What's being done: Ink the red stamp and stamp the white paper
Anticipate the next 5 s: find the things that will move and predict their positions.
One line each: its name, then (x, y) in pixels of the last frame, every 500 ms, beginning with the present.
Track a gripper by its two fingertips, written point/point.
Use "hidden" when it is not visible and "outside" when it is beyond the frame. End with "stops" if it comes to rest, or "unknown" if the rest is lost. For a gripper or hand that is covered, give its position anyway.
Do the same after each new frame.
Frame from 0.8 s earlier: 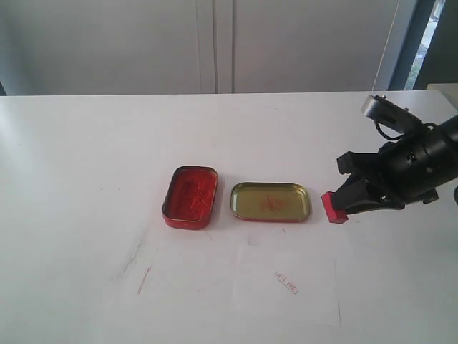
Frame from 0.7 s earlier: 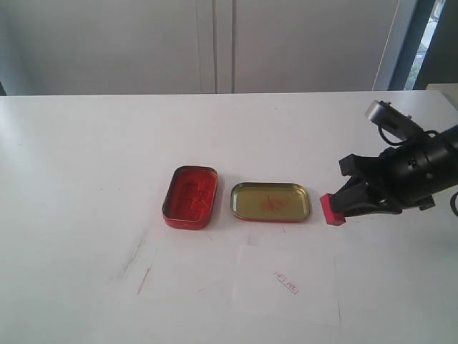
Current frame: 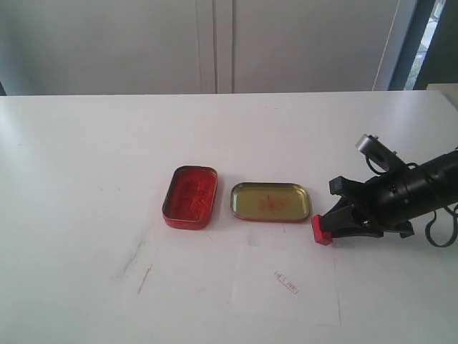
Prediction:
robot's right gripper: (315, 226)/(324, 231) (317, 225)/(325, 230) (317, 224)/(328, 230) (316, 221)/(333, 231) (320, 222)/(337, 232) (332, 225)/(351, 234) (337, 220)/(356, 229) (363, 224)/(366, 225) (401, 236)/(401, 236) (442, 230)/(442, 230) outside

